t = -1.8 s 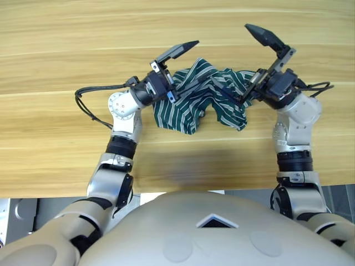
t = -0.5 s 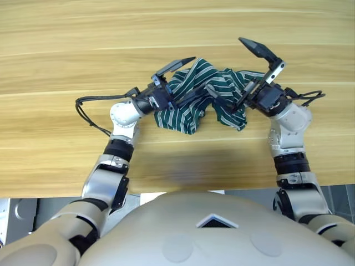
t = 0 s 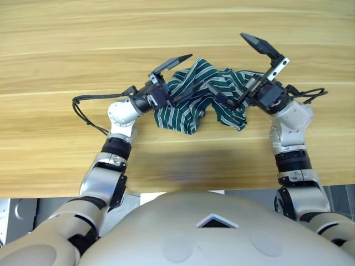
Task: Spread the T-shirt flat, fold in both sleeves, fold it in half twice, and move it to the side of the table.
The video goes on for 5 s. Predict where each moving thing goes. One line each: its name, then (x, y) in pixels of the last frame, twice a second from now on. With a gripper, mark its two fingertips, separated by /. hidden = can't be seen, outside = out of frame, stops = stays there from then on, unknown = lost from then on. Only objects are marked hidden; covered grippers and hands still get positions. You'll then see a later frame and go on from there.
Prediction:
green striped T-shirt: (204, 95) (204, 95) (205, 94) (200, 95) (196, 97) (192, 98) (191, 99) (191, 99) (191, 99) (192, 94) (188, 119)
left gripper: (192, 54)/(204, 82) (173, 72)/(180, 96) (172, 95)/(176, 114) (141, 68)/(150, 89) (109, 42)/(124, 65) (96, 38)/(111, 62) (152, 124)/(150, 142) (149, 112)/(150, 131) (150, 116)/(149, 125) (148, 111)/(146, 115) (142, 121)/(141, 126)
right gripper: (240, 33)/(207, 83) (255, 48)/(230, 86) (259, 52)/(240, 84) (279, 40)/(252, 74) (299, 28)/(265, 64) (301, 34)/(266, 70) (226, 112)/(222, 142) (233, 114)/(231, 136) (237, 119)/(238, 130) (248, 100)/(248, 106) (257, 100)/(256, 106)

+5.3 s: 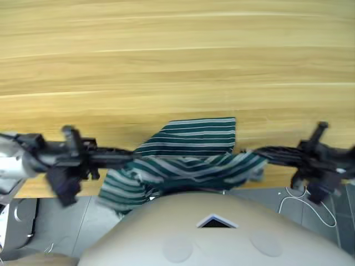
green striped T-shirt: (183, 165) (192, 101) (198, 64) (196, 69) (192, 85) (188, 101) (187, 104) (187, 104) (184, 103) (179, 106) (178, 106)
left gripper: (139, 153)/(137, 158) (133, 87)/(133, 91) (151, 90)/(153, 95) (152, 108)/(152, 117) (148, 130)/(147, 145) (144, 152)/(142, 172) (108, 116)/(112, 138) (125, 100)/(129, 122) (119, 100)/(124, 121) (111, 104)/(116, 126) (92, 89)/(103, 111)
right gripper: (252, 150)/(254, 155) (272, 71)/(271, 75) (278, 52)/(276, 58) (270, 75)/(267, 85) (258, 108)/(255, 123) (246, 142)/(243, 161) (256, 140)/(245, 166) (248, 131)/(237, 157) (247, 131)/(237, 157) (244, 131)/(234, 157) (245, 125)/(234, 151)

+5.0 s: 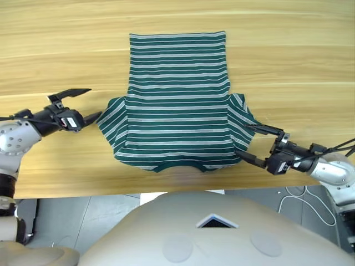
green striped T-shirt: (178, 106) (178, 106) (178, 106) (178, 106) (179, 106) (181, 105) (183, 104) (185, 103) stops
left gripper: (92, 89)/(103, 111) (95, 112)/(101, 139) (95, 108)/(98, 127) (105, 115)/(104, 124) (108, 116)/(107, 119) (119, 108)/(119, 111) (139, 111)/(139, 114) (153, 110)/(152, 112) (158, 104)/(158, 112) (162, 98)/(163, 114) (165, 92)/(166, 115)
right gripper: (245, 125)/(234, 151) (246, 122)/(235, 147) (247, 122)/(235, 146) (247, 123)/(235, 147) (247, 124)/(235, 148) (246, 124)/(234, 148) (245, 125)/(234, 148) (244, 125)/(234, 149) (253, 117)/(241, 142) (267, 104)/(252, 132) (276, 96)/(261, 124)

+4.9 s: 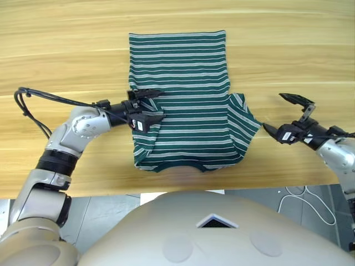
left gripper: (165, 93)/(166, 116) (165, 91)/(165, 114) (164, 90)/(164, 112) (165, 89)/(166, 112) (166, 88)/(167, 112) (168, 88)/(168, 111) (169, 87)/(170, 111) (163, 92)/(166, 117) (150, 110)/(152, 137) (139, 133)/(136, 162) (145, 135)/(141, 160)
right gripper: (279, 94)/(262, 123) (266, 105)/(256, 129) (259, 118)/(256, 129) (255, 125)/(256, 129) (238, 124)/(239, 128) (222, 122)/(223, 127) (205, 121)/(206, 125) (229, 92)/(222, 112) (243, 102)/(237, 131) (237, 143)/(240, 169) (230, 145)/(231, 165)

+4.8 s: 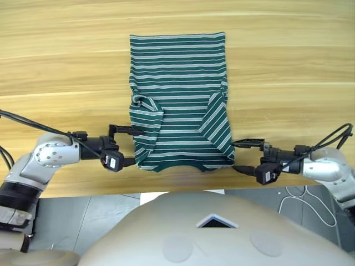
green striped T-shirt: (180, 101) (180, 101) (180, 101) (181, 101) (182, 106) (185, 118) (181, 95) (179, 78) (175, 73) (173, 70) (177, 81)
left gripper: (145, 132)/(141, 160) (145, 139)/(141, 159) (145, 146)/(142, 159) (146, 150)/(144, 157) (146, 152)/(145, 156) (139, 145)/(138, 151) (133, 85)/(135, 89) (133, 49)/(135, 53) (125, 46)/(132, 49) (95, 24)/(110, 26) (73, 0)/(91, 0)
right gripper: (231, 144)/(232, 167) (230, 147)/(231, 162) (228, 150)/(230, 158) (229, 152)/(231, 156) (234, 154)/(235, 158) (241, 149)/(242, 154) (236, 84)/(236, 88) (229, 49)/(227, 54) (233, 42)/(226, 47) (237, 35)/(223, 51) (218, 84)/(208, 113)

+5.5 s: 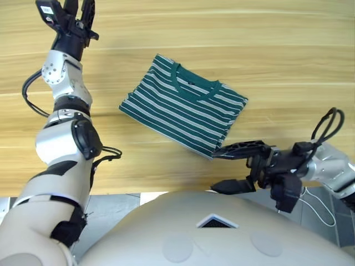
green striped T-shirt: (185, 106) (192, 99) (199, 92) (206, 88) (210, 88) (209, 89) (209, 88) (209, 88) (209, 88) (206, 103) (203, 118)
left gripper: (74, 0)/(91, 0) (80, 0)/(97, 0) (86, 0)/(103, 0) (92, 0)/(110, 0) (112, 0)/(135, 0) (168, 122)/(165, 142) (173, 124)/(171, 138) (177, 125)/(176, 134) (182, 126)/(181, 130) (177, 137)/(176, 141) (172, 147)/(171, 151)
right gripper: (211, 155)/(210, 188) (202, 104)/(195, 133) (193, 53)/(179, 77) (201, 25)/(179, 41) (208, 0)/(176, 0) (250, 120)/(246, 146) (246, 122)/(244, 141) (242, 124)/(241, 135) (237, 126)/(239, 130) (238, 139)/(239, 145) (238, 153)/(239, 159)

